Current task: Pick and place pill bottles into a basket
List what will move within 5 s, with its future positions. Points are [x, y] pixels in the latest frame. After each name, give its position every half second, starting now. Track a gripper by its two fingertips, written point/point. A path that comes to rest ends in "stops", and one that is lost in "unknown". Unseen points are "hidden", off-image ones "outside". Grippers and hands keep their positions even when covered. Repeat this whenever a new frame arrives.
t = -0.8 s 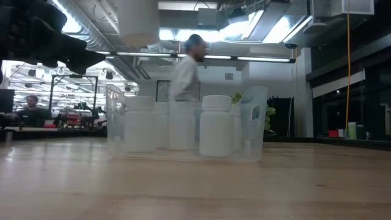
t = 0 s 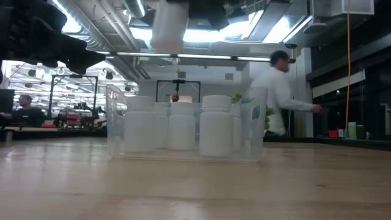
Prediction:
white pill bottle: [170, 20] [168, 39] [166, 58] [164, 78] [166, 93] [168, 108] [169, 123] [168, 124] stops
robot's right gripper: outside/[165, 13] [172, 41]/[173, 51] [170, 41]/[173, 52] [154, 60]/[158, 69] [164, 90]/[168, 95] [163, 99]/[166, 103] [157, 106]/[162, 112] [140, 73]/[147, 84] outside outside outside

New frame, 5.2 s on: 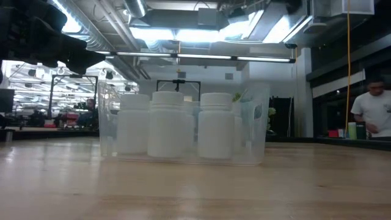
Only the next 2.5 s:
robot's right gripper: outside outside/[313, 11] [325, 29]/[314, 38] [323, 44]/[315, 49] [326, 41]/[317, 47] [326, 41]/[317, 47]

